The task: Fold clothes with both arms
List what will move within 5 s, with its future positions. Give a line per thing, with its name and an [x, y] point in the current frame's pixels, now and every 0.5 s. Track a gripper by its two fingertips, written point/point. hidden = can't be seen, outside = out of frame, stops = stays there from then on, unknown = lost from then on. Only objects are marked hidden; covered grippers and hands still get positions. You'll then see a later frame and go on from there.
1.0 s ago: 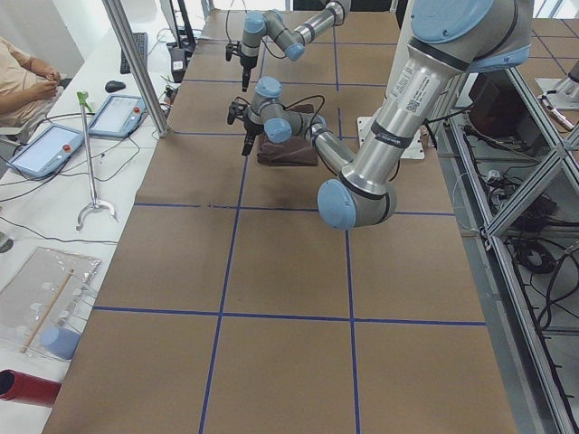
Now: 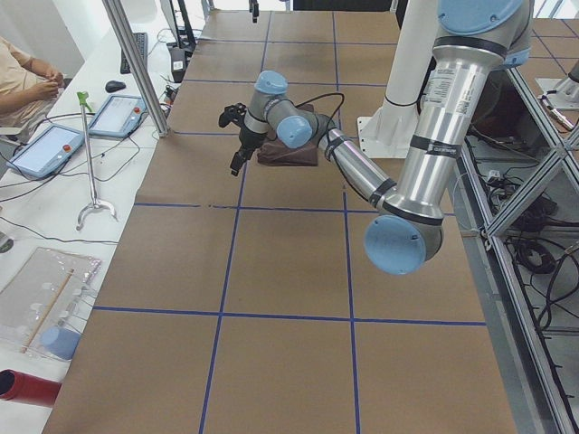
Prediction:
robot's left gripper: [233, 176]/[246, 161] [228, 217]/[241, 199] [238, 269]/[250, 243] [255, 306]/[264, 276] [260, 319]/[269, 288] stops
robot's right gripper: [256, 23]/[253, 13] [285, 13]/[282, 4] [294, 10]/[293, 3] stops

